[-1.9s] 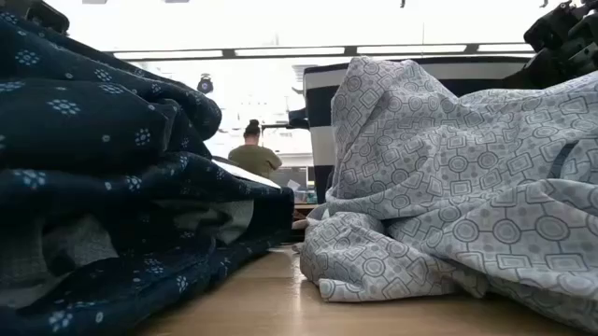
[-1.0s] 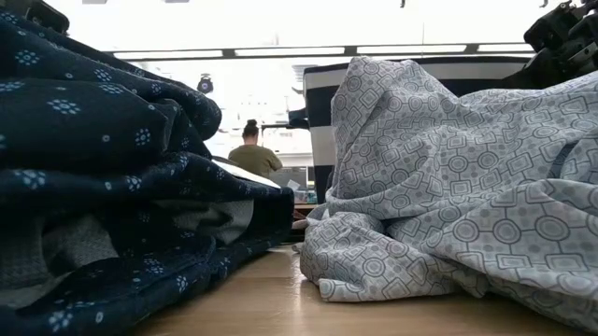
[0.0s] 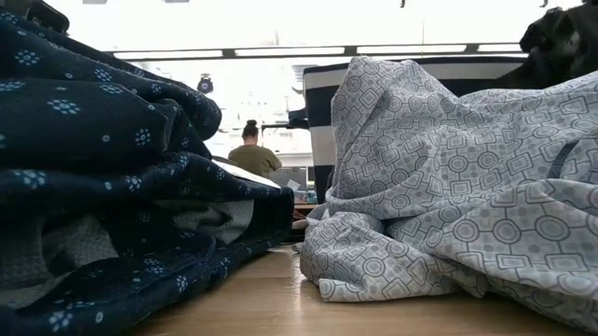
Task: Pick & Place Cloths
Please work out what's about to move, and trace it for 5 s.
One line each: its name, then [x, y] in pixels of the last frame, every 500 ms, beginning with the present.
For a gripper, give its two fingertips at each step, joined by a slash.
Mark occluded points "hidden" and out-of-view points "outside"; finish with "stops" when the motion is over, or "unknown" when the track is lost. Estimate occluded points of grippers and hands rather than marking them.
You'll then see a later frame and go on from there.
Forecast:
light grey patterned shirt: [462, 191] [462, 191] [462, 191] [462, 191] [462, 191] [462, 191] [463, 192] [464, 197] [465, 202] [458, 185] [446, 154]
robot's right gripper: [473, 94]/[473, 94] [485, 41]/[485, 41] [487, 11]/[487, 11] [485, 18]/[485, 18] [462, 48]/[459, 52] [426, 55]/[416, 79] outside/[429, 16] [494, 114]/[449, 135] [491, 215]/[461, 209] [443, 102]/[443, 102] outside

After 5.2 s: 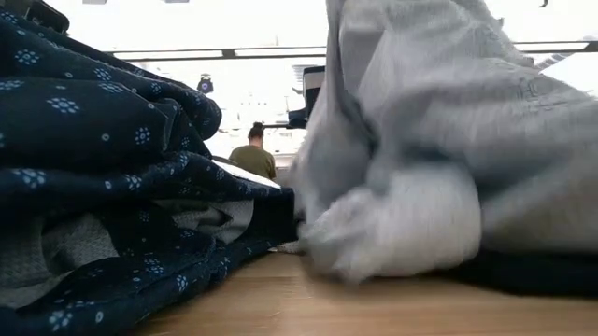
light grey patterned shirt: [441, 142] [436, 110] [431, 77] [436, 89] [433, 96] [434, 102] [435, 103] [435, 103] [435, 103] [430, 104] [421, 104]
robot's right gripper: outside outside outside [403, 5]/[403, 5] [404, 64]/[407, 63] [404, 59]/[411, 55] [423, 19]/[423, 23] [485, 25]/[495, 37] [525, 115]/[541, 103] [473, 123]/[486, 113] [444, 108]/[445, 108]

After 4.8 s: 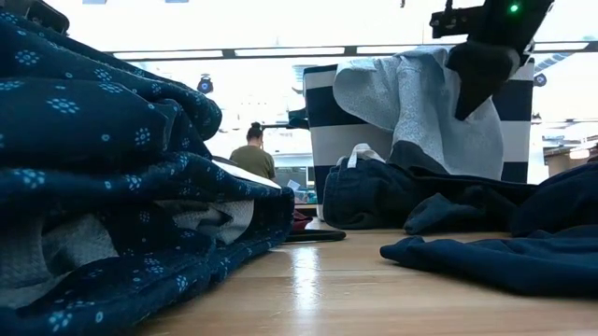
light grey patterned shirt: [423, 106] [419, 101] [395, 63] [395, 63] [395, 77] [395, 86] [395, 86] [395, 86] [394, 86] [389, 78] [386, 60]
robot's right gripper: [455, 116]/[462, 111] [418, 75]/[418, 75] [388, 7]/[388, 7] [399, 1]/[399, 1] [397, 39]/[397, 39] [407, 60]/[415, 58] [410, 32]/[410, 33] [428, 77]/[415, 54] [405, 102]/[392, 75] [393, 79]/[388, 64] [373, 29]/[373, 28]

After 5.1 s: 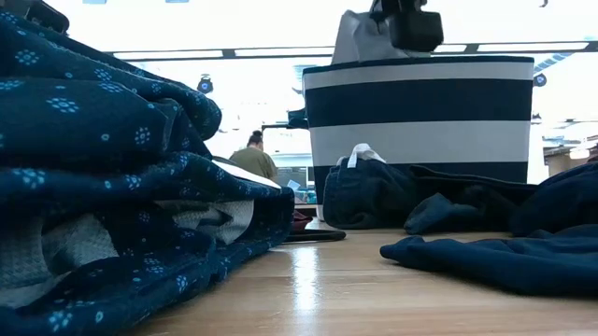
light grey patterned shirt: [385, 56] [405, 54] hidden hidden hidden hidden hidden hidden hidden hidden hidden
navy garment with white print: [528, 250] [528, 250] [528, 250] [528, 250] [528, 250] [528, 250] [528, 250] [523, 251] [514, 252] [505, 254] [477, 182]
robot's right gripper: [374, 19]/[374, 19] [408, 18]/[408, 18] [416, 50]/[419, 49] [410, 50]/[417, 47] [404, 30]/[410, 29] [401, 35]/[394, 43] [460, 52]/[430, 85] outside/[535, 217] outside/[539, 253] [518, 251]/[513, 250] [433, 82]/[432, 82]

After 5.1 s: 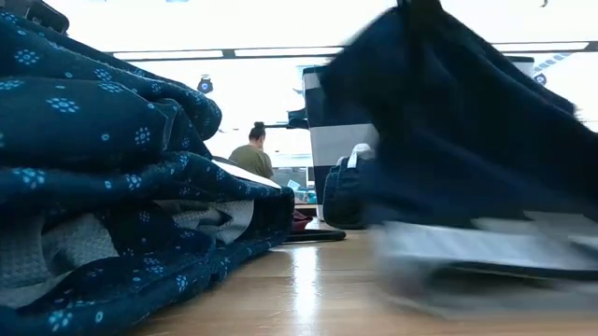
navy garment with white print: [472, 168] [486, 114] [527, 139] [567, 165] [576, 169] stops
robot's right gripper: [411, 36]/[410, 36] outside outside outside outside outside outside outside outside outside [543, 98]/[534, 109]

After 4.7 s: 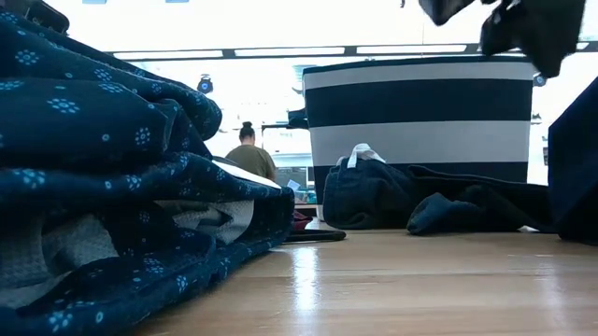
navy garment with white print: [578, 166] [578, 166] [579, 148] [576, 115] [568, 81] hidden hidden hidden hidden hidden hidden
robot's right gripper: [566, 51]/[553, 74] [546, 111]/[537, 123] outside outside outside outside outside outside outside outside outside

